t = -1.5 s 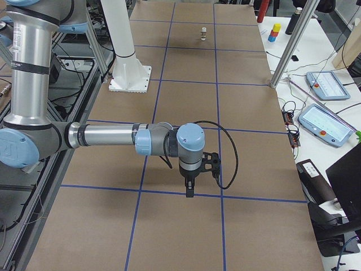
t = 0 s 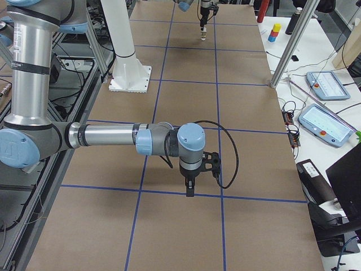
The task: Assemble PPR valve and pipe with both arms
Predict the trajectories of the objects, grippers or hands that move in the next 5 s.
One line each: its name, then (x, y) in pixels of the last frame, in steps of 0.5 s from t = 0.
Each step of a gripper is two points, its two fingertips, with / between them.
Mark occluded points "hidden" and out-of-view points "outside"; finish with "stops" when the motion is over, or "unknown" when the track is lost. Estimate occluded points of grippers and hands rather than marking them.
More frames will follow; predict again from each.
white and brass PPR valve: (203, 34) (203, 34) (203, 34) (203, 34) (203, 34) (203, 34) (203, 34) (200, 42) (198, 51) (196, 60) (194, 69)
right gripper: (202, 30)/(202, 29) (202, 32)/(203, 30) (202, 33)/(203, 32) (202, 35)/(203, 33) (202, 35)/(203, 33) (202, 35)/(203, 33) (202, 35)/(203, 33) (200, 43)/(201, 41) (198, 51)/(198, 50) (196, 61)/(197, 59) (195, 70)/(195, 68)

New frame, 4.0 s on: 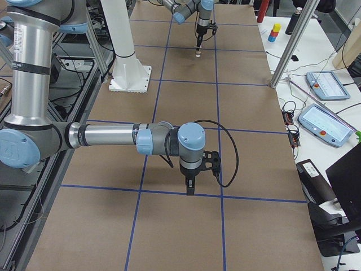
white and brass PPR valve: (198, 50) (196, 59) (194, 68) (193, 75) stops
left gripper: (190, 195)/(190, 191) (190, 195)/(190, 191) (190, 195)/(190, 191) (190, 195)/(190, 191) (190, 195)/(190, 191) (190, 195)/(190, 191) (190, 195)/(190, 191) (191, 191)/(191, 187) (192, 182)/(192, 179) (192, 172)/(192, 168) (190, 159)/(190, 156)
right gripper: (198, 51)/(199, 49) (196, 60)/(197, 58) (195, 69)/(195, 67) (193, 76)/(194, 74) (193, 77)/(194, 74) (193, 77)/(194, 75) (193, 77)/(194, 74) (193, 68)/(194, 66) (193, 49)/(194, 46) (194, 32)/(194, 30) (196, 19)/(196, 17)

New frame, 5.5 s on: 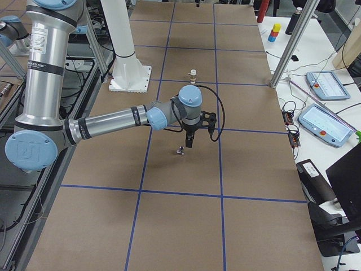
small chrome pipe fitting: (180, 151) (180, 151) (180, 151) (180, 151) (180, 151) (180, 151) (180, 151) (184, 137) (189, 117) (194, 97) (195, 78)
left gripper: (188, 147)/(189, 144) (189, 150)/(189, 146) (190, 152)/(190, 149) (190, 155)/(190, 151) (187, 153)/(187, 150) (185, 153)/(185, 150) (182, 153)/(182, 150) (185, 138)/(185, 136) (190, 118)/(190, 116) (195, 98)/(195, 96) (196, 79)/(196, 77)

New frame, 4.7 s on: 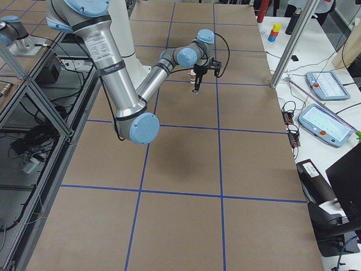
small chrome pipe fitting: (196, 90) (195, 73) (195, 70) stops
left gripper: (196, 91)/(197, 90) (196, 73)/(196, 72) (195, 70)/(196, 68) (195, 68)/(195, 66) (195, 66)/(195, 65) (194, 67)/(195, 66) stops

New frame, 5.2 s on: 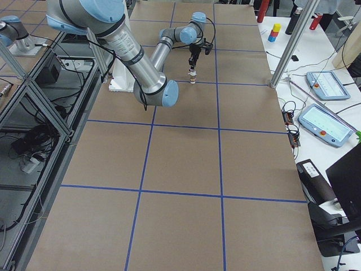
left gripper: (192, 69)/(193, 68) (192, 67)/(193, 65) (193, 65)/(195, 64) (206, 77)/(207, 75) (220, 90)/(220, 87) (214, 123)/(215, 120) (207, 160)/(208, 156) (199, 196)/(201, 192) (185, 211)/(186, 207) (184, 210)/(184, 206) (187, 205)/(187, 201)

